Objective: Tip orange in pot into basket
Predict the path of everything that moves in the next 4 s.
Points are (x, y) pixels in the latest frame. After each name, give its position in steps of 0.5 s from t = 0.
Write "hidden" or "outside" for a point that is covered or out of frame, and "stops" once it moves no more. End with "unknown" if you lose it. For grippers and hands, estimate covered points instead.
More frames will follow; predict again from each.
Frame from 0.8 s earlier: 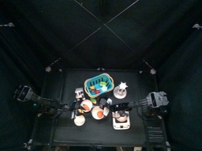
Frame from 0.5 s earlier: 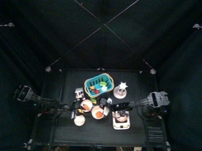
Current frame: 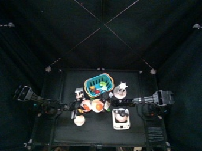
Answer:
white toy pot: (98, 106) (95, 89) (95, 83) (98, 78) (100, 77) (101, 77) (102, 77) (100, 78) (100, 78)
toy orange: (99, 107) (96, 91) (96, 84) (98, 78) (98, 77) (99, 78) (99, 77) (98, 81) hidden
robot's right gripper: (101, 99) (100, 84) (99, 78) (101, 75) (102, 76) (102, 77) (102, 78) (101, 80) (101, 80)

